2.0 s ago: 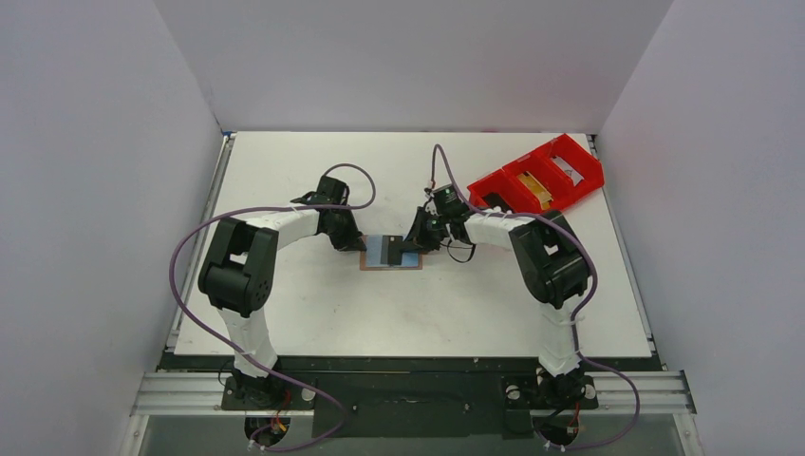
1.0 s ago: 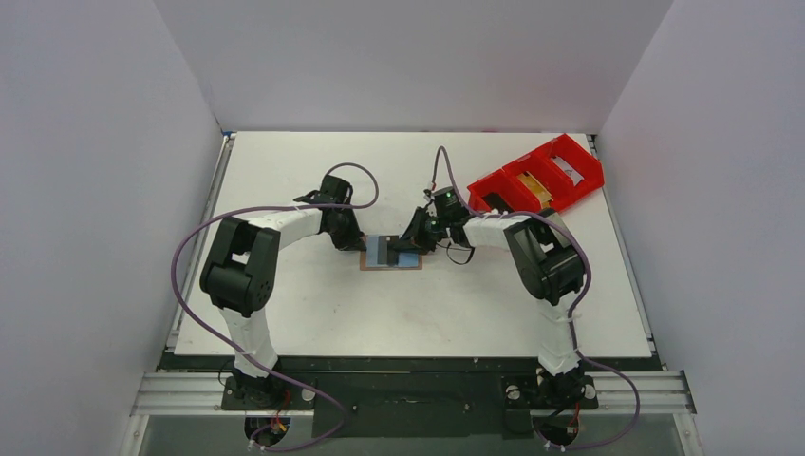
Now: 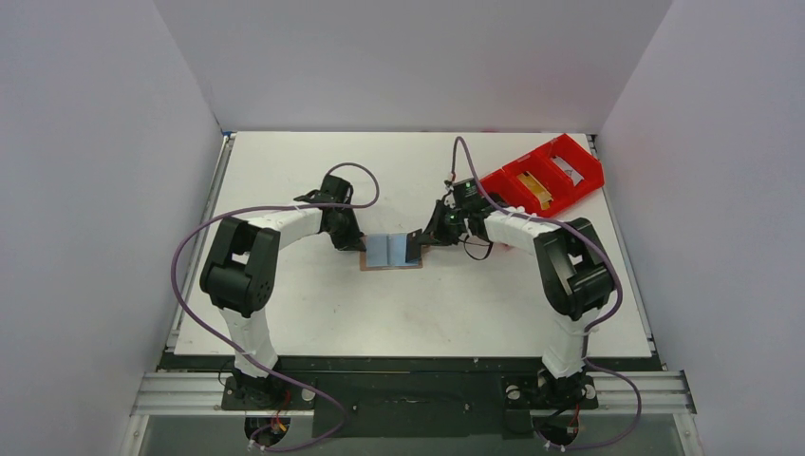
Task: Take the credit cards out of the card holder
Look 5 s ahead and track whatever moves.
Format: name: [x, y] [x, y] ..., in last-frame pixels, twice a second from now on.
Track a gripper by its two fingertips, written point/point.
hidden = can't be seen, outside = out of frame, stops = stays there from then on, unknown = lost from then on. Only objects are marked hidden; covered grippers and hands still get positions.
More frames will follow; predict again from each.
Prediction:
black credit card: [414, 246] [412, 233] [406, 222] [397, 212] [391, 203] [409, 197] [442, 196] [463, 199] [484, 201] [498, 203] [498, 203]
robot's left gripper: [364, 248]/[364, 248] [361, 236]/[365, 235] [376, 216]/[384, 210] [388, 204]/[388, 203] [389, 197]/[389, 197] [388, 200]/[389, 194] [365, 215]/[372, 209] [360, 227]/[369, 222] stops
robot's right gripper: [418, 241]/[418, 241] [418, 227]/[418, 227] [407, 215]/[407, 215] [397, 206]/[397, 206] [392, 208]/[393, 209] [395, 206]/[395, 206] [453, 193]/[453, 193] [502, 189]/[502, 189] [505, 197]/[505, 197] [495, 196]/[507, 196] [456, 191]/[469, 192]

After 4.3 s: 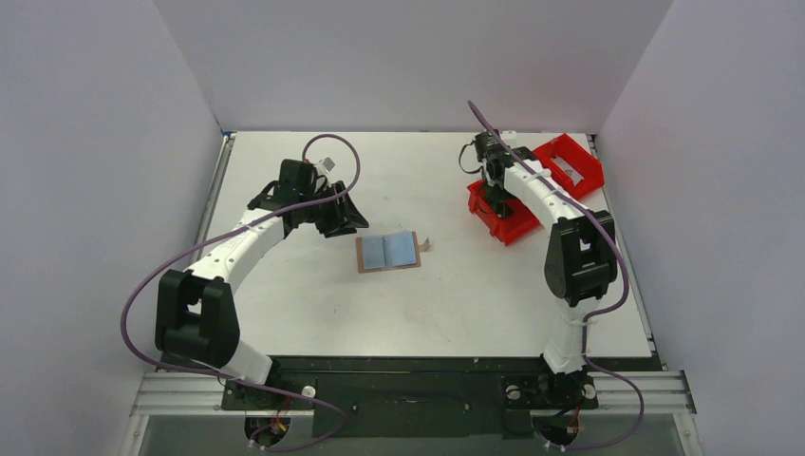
robot's left gripper: [358, 229]/[367, 224] [358, 229]/[367, 225] [333, 236]/[343, 230] [325, 235]/[335, 229] [324, 239]/[334, 232] [330, 257]/[340, 251] [351, 261]/[360, 255] [360, 256]/[369, 250] [355, 257]/[362, 253] [340, 250]/[347, 245] [339, 254]/[345, 250]
robot's right gripper: [497, 197]/[507, 197] [473, 190]/[487, 191] [399, 224]/[411, 225] [370, 246]/[382, 246] [368, 249]/[379, 248] [376, 253]/[376, 253] [380, 258]/[380, 258] [385, 261]/[385, 261] [387, 269]/[391, 270] [374, 257]/[386, 256] [377, 271]/[390, 267]

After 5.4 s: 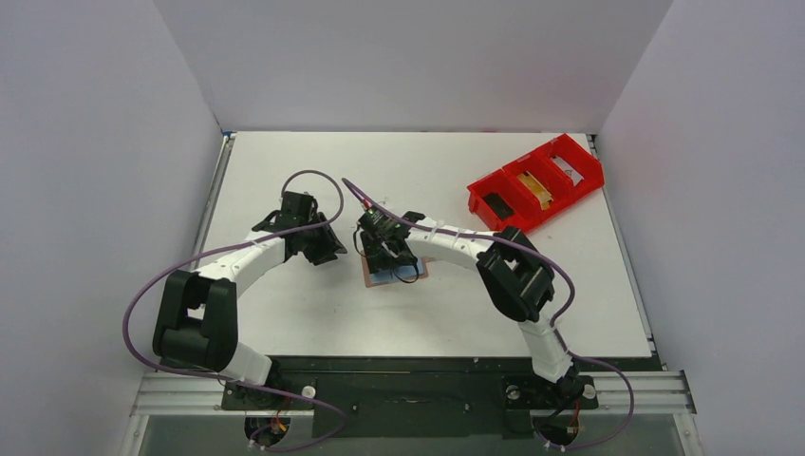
robot's left gripper: [339, 255]/[345, 251] [340, 258]/[347, 253] [365, 257]/[371, 254] [378, 263]/[380, 262] [374, 259]/[374, 259] [391, 244]/[393, 243] [402, 252]/[408, 250] [388, 236]/[394, 233] [372, 241]/[374, 239] [374, 245]/[374, 245] [359, 251]/[359, 251]
robot's right gripper: [374, 271]/[388, 268] [386, 265]/[386, 265] [386, 266]/[386, 266] [386, 266]/[386, 266] [387, 256]/[397, 256] [406, 232]/[417, 234] [419, 236]/[430, 237] [394, 242]/[406, 242] [378, 257]/[389, 255] [376, 258]/[387, 255] [372, 264]/[385, 261]

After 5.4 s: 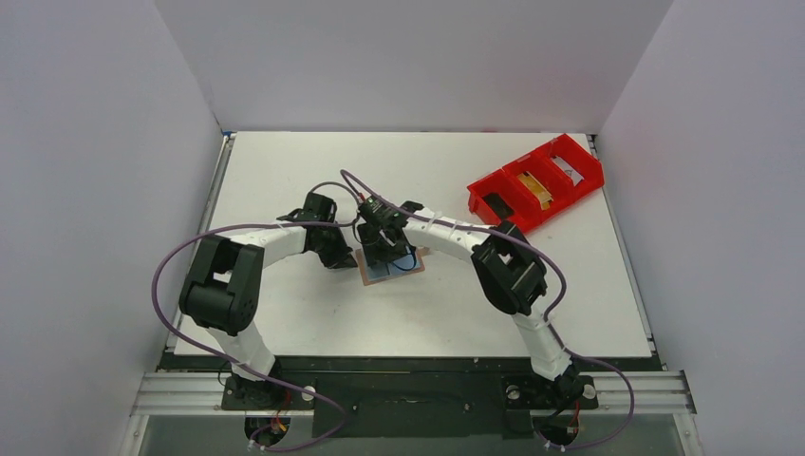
robot's left gripper: [356, 264]/[356, 264] [357, 264]/[357, 264] [357, 264]/[357, 264] [360, 262]/[361, 262] [362, 262]/[363, 261] [378, 266]/[380, 264] [368, 264]/[372, 261] [366, 269]/[372, 265] [371, 269]/[375, 266] [373, 268]/[373, 268] [386, 252]/[390, 250]
robot's right gripper: [369, 266]/[383, 262] [372, 265]/[378, 263] [379, 262]/[379, 262] [378, 262]/[378, 262] [378, 262]/[378, 262] [379, 263]/[379, 263] [379, 263]/[379, 263] [379, 263]/[379, 263] [379, 262]/[379, 262] [379, 255]/[389, 259] [399, 229]/[410, 233]

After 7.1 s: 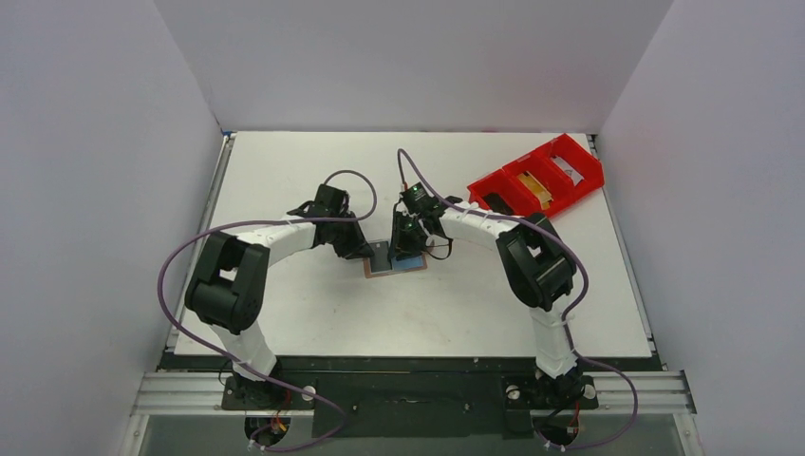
black credit card: [380, 256] [380, 256] [381, 256] [384, 256] [384, 255] [384, 254] [386, 253] [390, 253] [397, 253] [405, 252] [412, 251]
robot's right gripper: [388, 257]/[393, 257] [387, 255]/[391, 256] [387, 255]/[390, 256] [390, 255]/[390, 255] [392, 254]/[392, 254] [392, 254]/[393, 254] [394, 253]/[394, 253] [401, 252]/[401, 252] [406, 250]/[406, 250] [412, 249]/[412, 249] [419, 248]/[419, 248]

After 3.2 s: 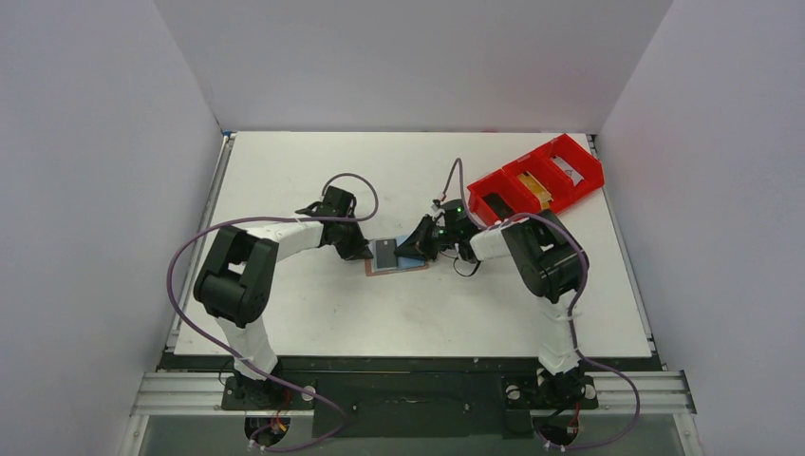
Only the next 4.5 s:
brown card holder with blue sleeves: [396, 256] [398, 256] [398, 254] [401, 254] [406, 254] [411, 254] stops
black credit card: [386, 253] [392, 253] [401, 252] [408, 251] [415, 250] [416, 248] [419, 247] [423, 245] [420, 233] [413, 222]
robot's left gripper: [371, 256]/[371, 256] [371, 256]/[371, 256] [371, 256]/[371, 256] [370, 256]/[370, 256] [365, 260]/[365, 260] [367, 251]/[367, 251] [372, 246]/[372, 246] [396, 239]/[400, 236] [404, 238]/[412, 230] [407, 224]/[410, 215]
robot's right gripper: [396, 252]/[396, 252] [402, 252]/[402, 252] [411, 249]/[411, 249] [413, 249]/[413, 249] [422, 246]/[422, 246] [423, 245]/[423, 245] [425, 240]/[425, 240] [427, 240]/[427, 240] [427, 228]/[427, 228] [421, 215]/[421, 215]

